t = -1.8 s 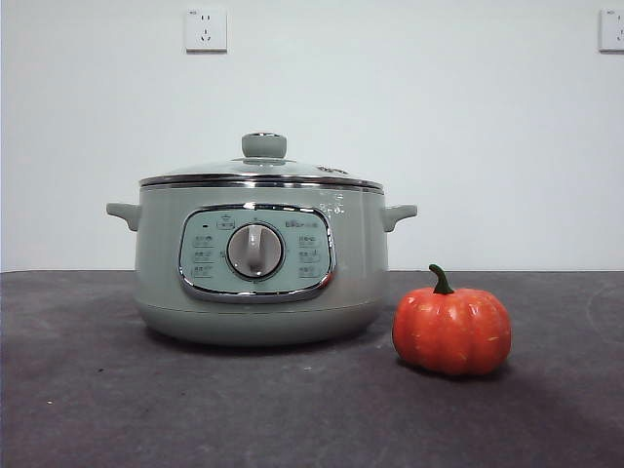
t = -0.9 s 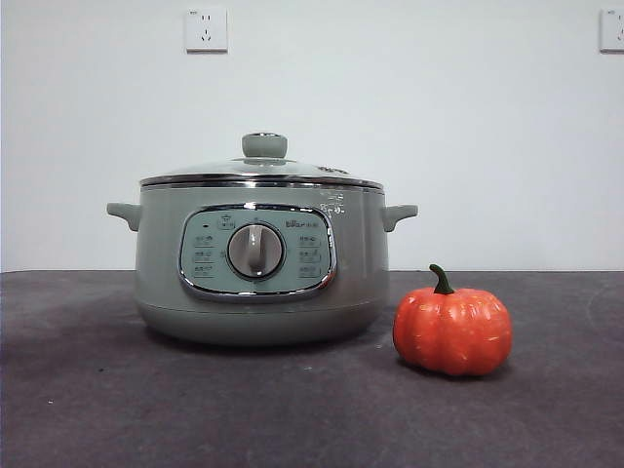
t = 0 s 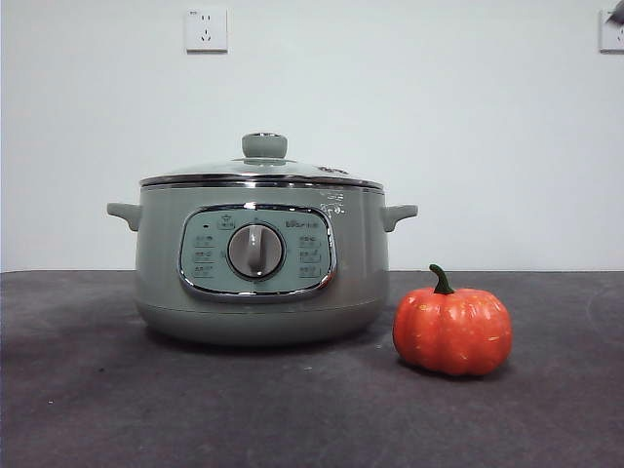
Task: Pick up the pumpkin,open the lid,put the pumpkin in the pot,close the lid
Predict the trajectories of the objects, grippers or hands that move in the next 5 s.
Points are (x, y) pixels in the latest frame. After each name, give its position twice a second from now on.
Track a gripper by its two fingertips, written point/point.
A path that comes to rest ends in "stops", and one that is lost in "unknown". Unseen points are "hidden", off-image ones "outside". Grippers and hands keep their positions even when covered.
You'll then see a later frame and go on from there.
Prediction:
orange pumpkin: (452, 328) (452, 328) (453, 328) (457, 309) (474, 166) (528, 15) (534, 11) (534, 11) (534, 11) (499, 5) (389, 72)
glass pot lid with green knob: (261, 168) (261, 168) (261, 168) (261, 168) (261, 168) (261, 168) (261, 168) (261, 168) (261, 168) (229, 101) hidden
left gripper: outside outside outside outside outside (187, 92)/(242, 49) (238, 146)/(296, 128) (246, 158)/(295, 150) (248, 156)/(289, 152) (212, 76)/(256, 71) outside
right gripper: outside outside (411, 304)/(492, 300) (414, 319)/(505, 299) (426, 166)/(527, 164) (467, 4)/(583, 27) (473, 0)/(591, 21) (473, 0)/(591, 21) (473, 0)/(591, 21) (444, 0)/(551, 18) (345, 66)/(432, 83)

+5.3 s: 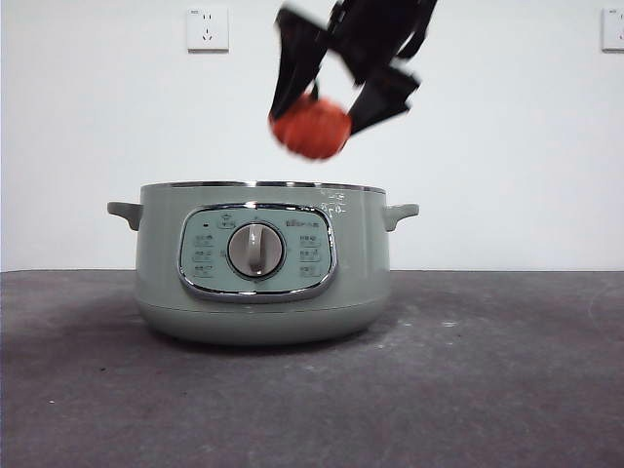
glass pot lid with green knob: hidden hidden hidden hidden (161, 26) (222, 84) (252, 141) (260, 165) stops
left gripper: outside outside outside outside outside (207, 58)/(254, 52) (238, 122)/(279, 116) (247, 153)/(288, 149) (247, 157)/(292, 150) (223, 118)/(277, 96) (193, 65)/(253, 29)
right gripper: (274, 118)/(348, 135) (239, 226)/(307, 231) (240, 233)/(321, 237) (293, 60)/(367, 66) outside outside outside outside outside outside outside

